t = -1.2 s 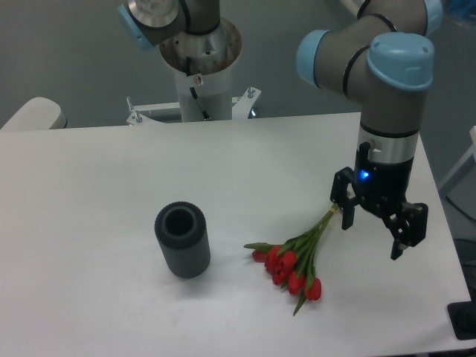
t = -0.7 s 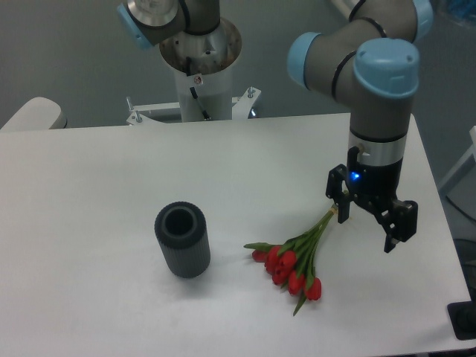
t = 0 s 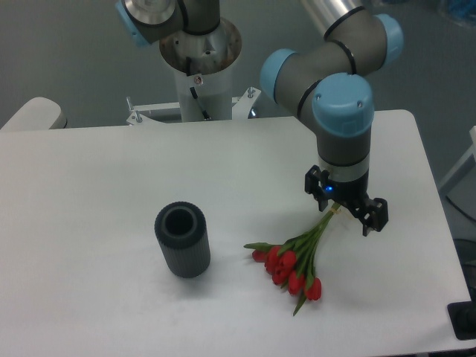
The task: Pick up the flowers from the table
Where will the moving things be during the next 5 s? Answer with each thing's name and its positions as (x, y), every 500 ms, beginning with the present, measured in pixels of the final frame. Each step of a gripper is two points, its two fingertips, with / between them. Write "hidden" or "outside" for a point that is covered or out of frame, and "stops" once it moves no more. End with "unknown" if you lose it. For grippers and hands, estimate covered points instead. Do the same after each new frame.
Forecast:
bouquet of red tulips: (298, 254) (298, 254) (298, 254) (298, 254) (298, 254) (297, 254) (294, 254) (292, 258) (285, 263) (254, 264) (252, 254)
gripper: (365, 231)/(326, 208) (346, 227)/(306, 210) (334, 232)/(298, 214) (330, 239)/(296, 220) (326, 242)/(292, 224) (318, 241)/(301, 231) (317, 240)/(304, 233) (319, 241)/(309, 235) (313, 249)/(303, 244) (283, 256)/(272, 250) (270, 255)/(258, 247)

